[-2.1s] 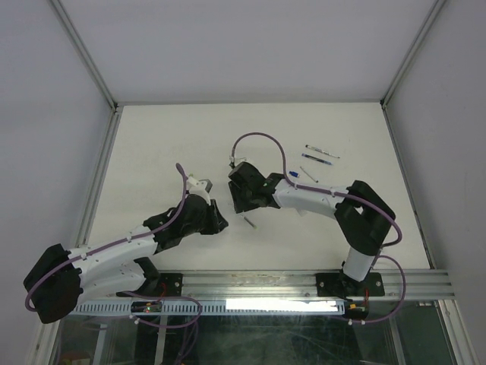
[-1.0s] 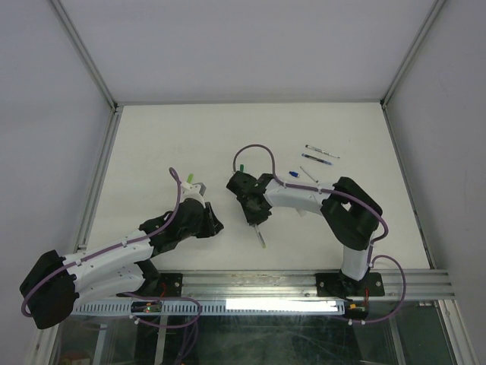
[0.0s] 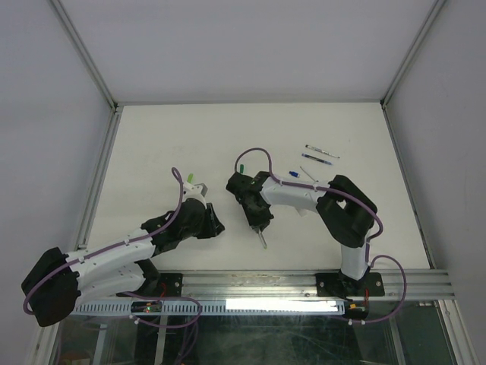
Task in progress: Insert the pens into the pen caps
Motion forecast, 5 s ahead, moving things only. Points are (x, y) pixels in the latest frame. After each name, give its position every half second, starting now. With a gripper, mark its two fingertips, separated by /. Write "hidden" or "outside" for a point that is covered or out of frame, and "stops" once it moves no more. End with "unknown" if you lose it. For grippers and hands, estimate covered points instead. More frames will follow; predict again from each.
white pen: (259, 232) (255, 226) (251, 223) (247, 222) (244, 220) (244, 218) (243, 217) (238, 218) (234, 219) (210, 192) (190, 159)
robot's left gripper: (218, 227)/(223, 227) (229, 226)/(236, 226) (238, 226)/(246, 226) (238, 230)/(246, 230) (244, 228)/(248, 228) (246, 226)/(248, 226) (247, 223)/(248, 223) (241, 224)/(244, 224) (239, 226)/(241, 226) (215, 200)/(217, 200) (192, 171)/(194, 171)
robot's right gripper: (259, 230)/(261, 229) (255, 226)/(257, 226) (250, 220)/(252, 220) (244, 219)/(245, 220) (241, 219)/(242, 220) (241, 214)/(246, 215) (242, 212)/(245, 213) (237, 215)/(238, 215) (234, 217)/(235, 217) (239, 198)/(246, 199) (245, 204)/(253, 203)

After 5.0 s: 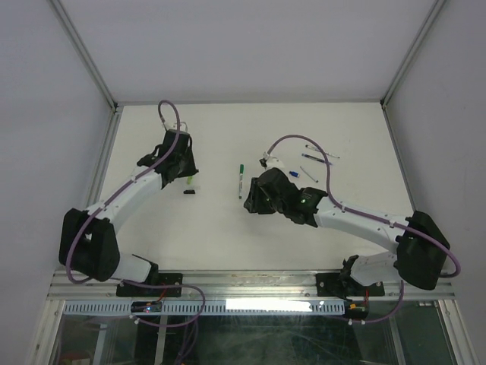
white pen: (188, 156) (185, 158) (187, 163) (190, 163) (194, 163) (206, 166) (230, 184) (236, 198) (238, 197) (241, 196) (242, 195)
light green pen cap: (190, 179) (190, 179) (190, 179) (190, 179) (192, 179) (205, 181) (228, 198) (237, 210) (240, 209) (243, 208) (245, 207)
robot's left gripper: (191, 169)/(193, 169) (183, 169)/(185, 169) (187, 175)/(189, 175) (190, 177)/(192, 177) (193, 177)/(195, 178) (206, 180)/(208, 180) (230, 197)/(232, 198) (237, 208)/(239, 209) (244, 205)/(246, 206) stops
robot's right gripper: (245, 204)/(253, 204) (253, 215)/(260, 214) (254, 217)/(261, 217) (253, 217)/(261, 217) (253, 218)/(261, 217) (256, 217)/(263, 216) (264, 219)/(272, 219) (264, 213)/(274, 209) (256, 225)/(264, 205) (246, 222)/(254, 197) (240, 215)/(247, 195)

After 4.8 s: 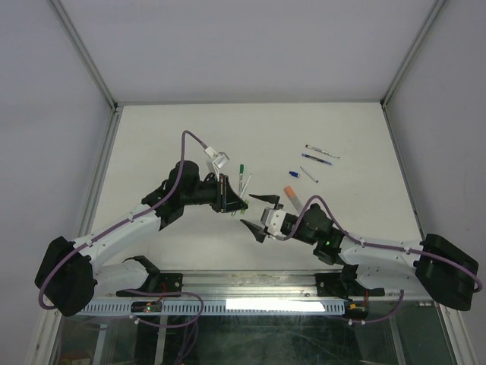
white pen: (242, 195) (242, 195) (243, 195) (233, 188) (211, 181) (198, 178) (197, 178) (196, 178) (195, 177) (196, 178) (205, 186)
light green pen cap: (245, 207) (245, 207) (246, 208) (259, 211) hidden hidden hidden (266, 235) stops
robot's left gripper: (246, 205)/(247, 205) (246, 204)/(248, 205) (246, 204)/(248, 205) (238, 198)/(240, 199) (212, 188)/(214, 189) (200, 185)/(203, 185) stops
robot's right gripper: (240, 218)/(248, 195) (240, 212)/(245, 198) (241, 211)/(245, 200) (256, 219)/(260, 208) (263, 232)/(270, 225) (260, 236)/(269, 227) (255, 225)/(271, 218) (264, 224)/(279, 233) (263, 230)/(273, 236) (267, 234)/(269, 235) (264, 235)/(266, 235)

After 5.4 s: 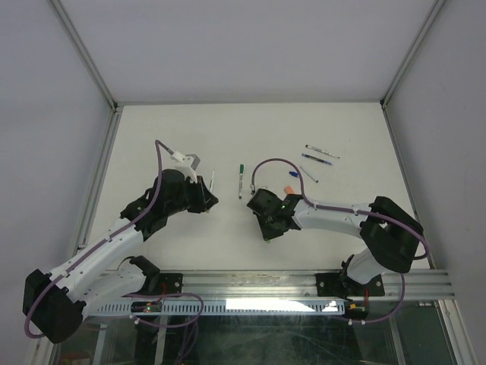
white pen: (211, 192) (225, 203) (241, 212) (247, 213) (248, 213) (249, 215) (250, 216) (252, 213) (253, 208) (253, 202) (250, 192)
light green pen cap: (268, 237) (262, 229) (255, 218) (252, 216) (251, 216) (254, 221) (256, 223) (256, 218) (257, 206) (256, 195) (251, 191)
robot's left gripper: (215, 199)/(217, 199) (231, 210)/(233, 210) (246, 223)/(248, 223) (254, 223)/(256, 223) (256, 223)/(258, 223) (260, 226)/(261, 226) (259, 228)/(260, 228) (259, 222)/(261, 223) (258, 220)/(259, 220) (261, 210)/(262, 209) (260, 193)/(261, 192)
robot's right gripper: (266, 237)/(268, 236) (262, 227)/(264, 226) (254, 215)/(255, 214) (248, 215)/(250, 214) (248, 215)/(251, 213) (248, 213)/(250, 211) (246, 215)/(248, 214) (249, 212)/(250, 211) (256, 203)/(257, 203) (253, 180)/(254, 180) (247, 175)/(248, 173)

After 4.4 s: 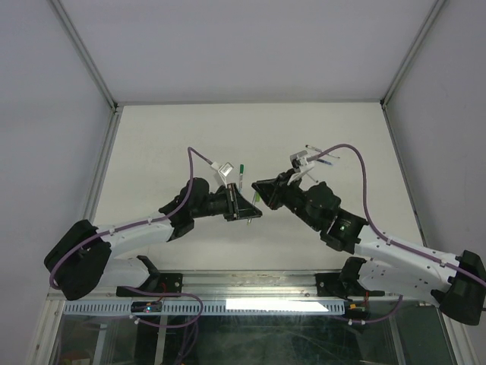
white pen: (254, 204) (251, 194) (248, 184) (247, 182) (247, 182) (248, 182) (248, 182) (248, 183) (248, 183) (242, 186) (225, 194)
light green pen cap: (257, 195) (252, 192) (247, 188) (245, 188) (243, 191) (242, 192) (240, 192) (239, 192) (239, 192) (245, 198) (260, 212)
robot's left gripper: (261, 212)/(262, 212) (261, 196)/(262, 195) (257, 188)/(258, 187) (257, 188)/(258, 187) (257, 188)/(258, 187) (259, 189)/(259, 187) (259, 189)/(260, 188) (259, 189)/(260, 188) (259, 190)/(259, 189) (258, 193)/(259, 192) (234, 203)/(236, 202)
robot's right gripper: (254, 183)/(255, 182) (248, 175)/(249, 174) (242, 174)/(243, 173) (241, 178)/(242, 177) (240, 183)/(241, 181) (235, 182)/(236, 181) (233, 182)/(234, 180) (233, 182)/(234, 180) (233, 183)/(234, 181) (241, 174)/(242, 173) (262, 193)/(264, 192)

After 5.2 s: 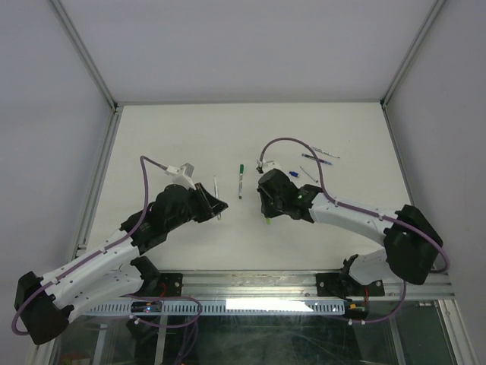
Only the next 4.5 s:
white pen: (217, 198) (215, 199) (214, 201) (227, 205) (244, 212) (257, 221) (263, 224) stops
light green pen cap: (267, 219) (269, 224) (270, 227) (271, 223) (276, 211) (280, 202) (282, 198) stops
robot's left gripper: (224, 205)/(226, 204) (220, 208)/(222, 207) (220, 208)/(222, 208) (229, 214)/(231, 214) (248, 222)/(250, 223) (261, 236)/(263, 237) (262, 234)/(264, 235) stops
robot's right gripper: (264, 209)/(266, 209) (265, 219)/(267, 218) (266, 220)/(268, 220) (268, 219)/(269, 218) (276, 199)/(278, 199) (284, 189)/(285, 190) stops

